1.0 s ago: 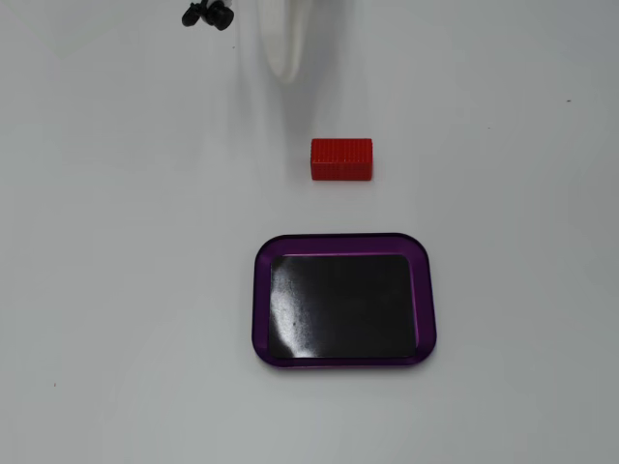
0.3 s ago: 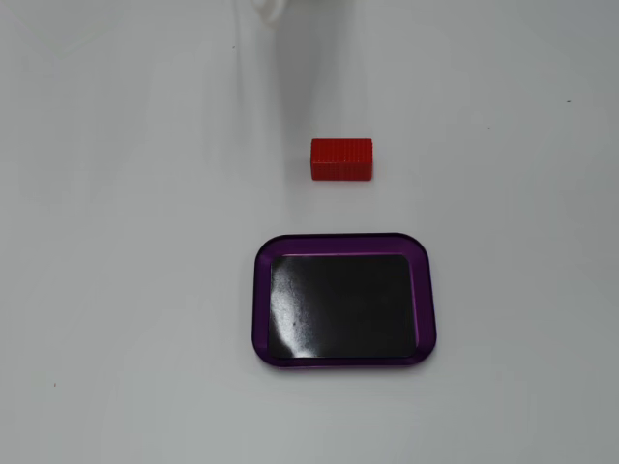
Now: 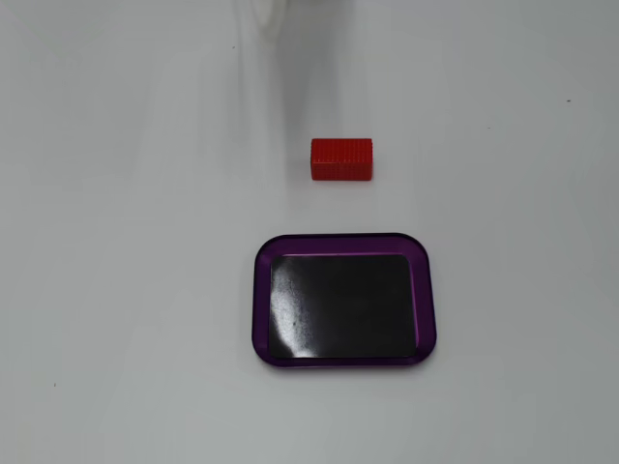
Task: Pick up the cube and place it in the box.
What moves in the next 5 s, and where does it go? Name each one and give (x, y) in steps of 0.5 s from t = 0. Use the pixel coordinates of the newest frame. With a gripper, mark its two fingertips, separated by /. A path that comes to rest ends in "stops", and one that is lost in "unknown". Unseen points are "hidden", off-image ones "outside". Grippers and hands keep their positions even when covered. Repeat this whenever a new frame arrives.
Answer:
red block: (341, 160) (341, 160) (341, 160) (341, 160) (341, 158) (332, 161) (290, 211) (318, 242) (347, 272) (363, 299) (363, 310)
white robot gripper: (263, 24)/(272, 37) (315, 169)/(317, 138) (332, 188)/(331, 144) (336, 188)/(334, 145) (336, 183)/(334, 146) (325, 185)/(325, 152) (280, 235)/(284, 202) (309, 255)/(311, 228) (339, 275)/(338, 254) (357, 274)/(354, 254) (351, 202)/(350, 190)

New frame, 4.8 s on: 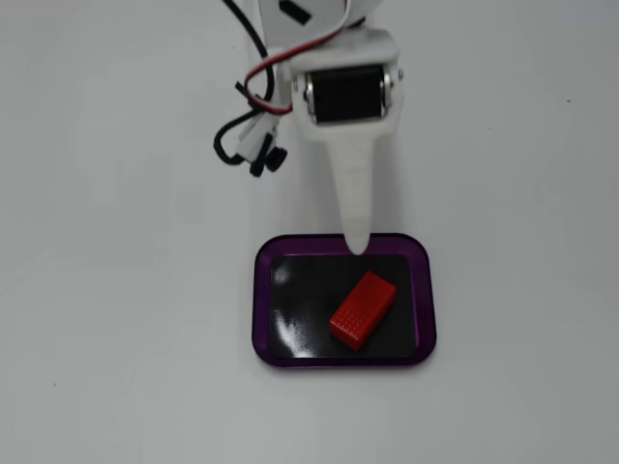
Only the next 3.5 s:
white robot gripper: (358, 253)/(355, 230) (340, 126)/(342, 131) (329, 68)/(337, 90) (329, 73)/(336, 84) (330, 80)/(335, 81) stops

